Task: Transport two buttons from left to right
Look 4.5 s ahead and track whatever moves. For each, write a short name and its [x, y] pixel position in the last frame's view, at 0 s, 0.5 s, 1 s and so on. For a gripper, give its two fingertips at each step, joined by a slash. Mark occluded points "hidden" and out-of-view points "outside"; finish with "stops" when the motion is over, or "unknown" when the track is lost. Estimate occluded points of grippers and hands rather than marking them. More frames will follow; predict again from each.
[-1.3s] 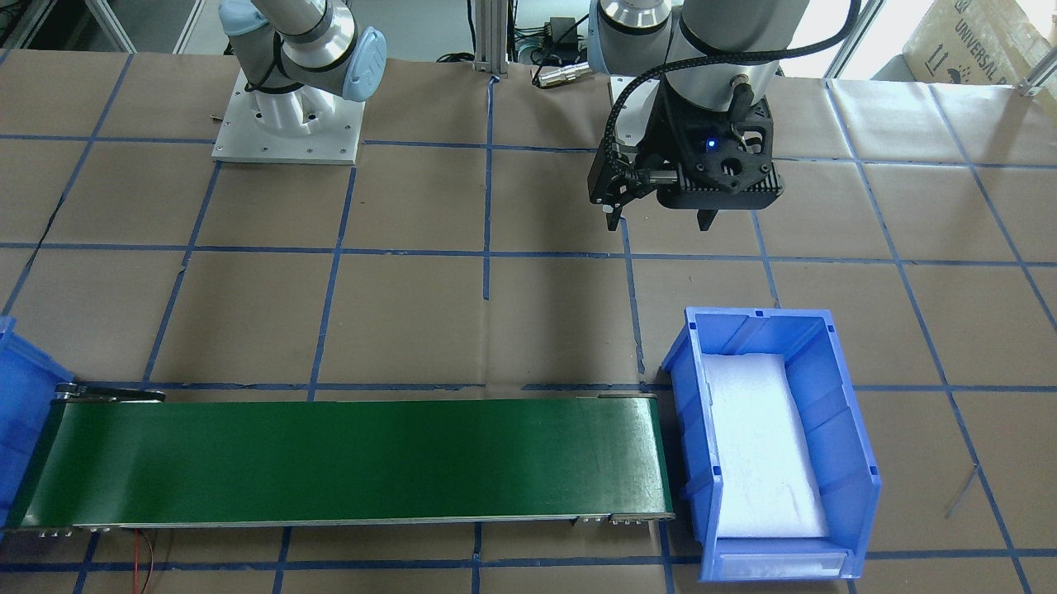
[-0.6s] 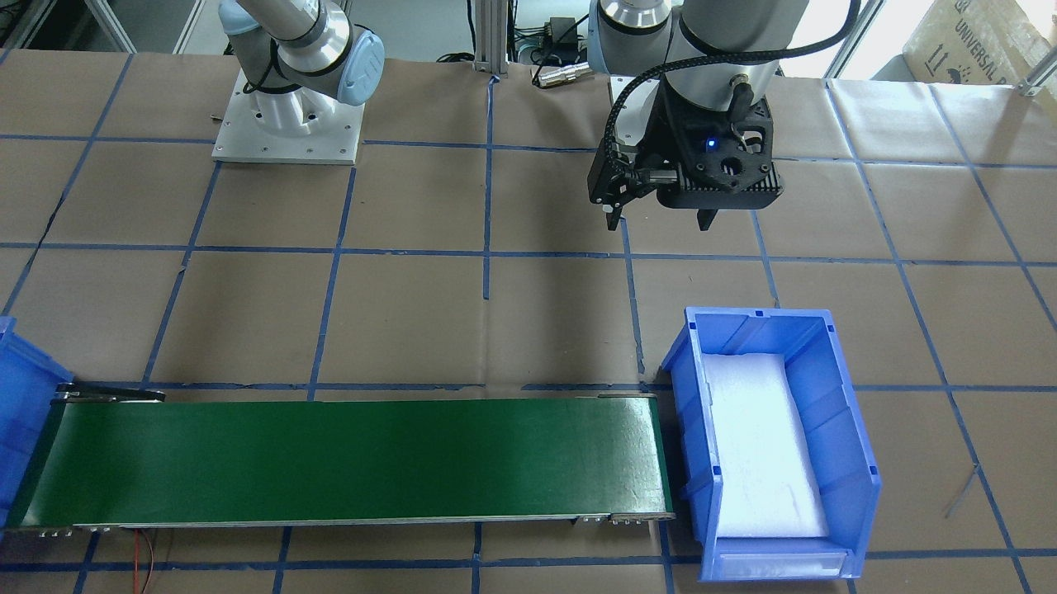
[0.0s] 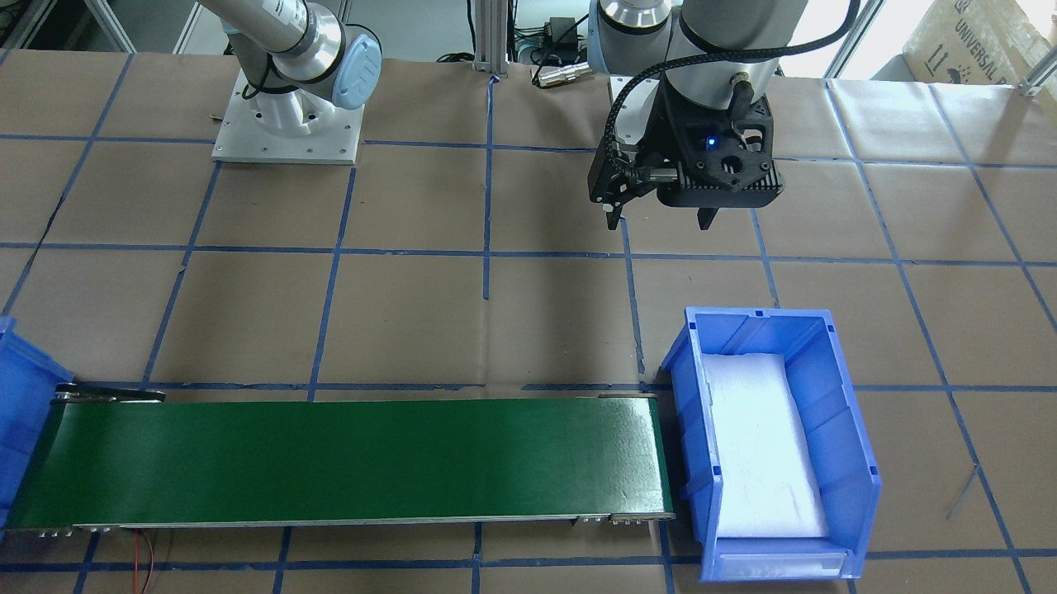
robot's right gripper: outside outside outside outside outside outside [16, 403]/outside [175, 352]/[74, 376] [282, 249]/[195, 264] [286, 222]/[202, 234]

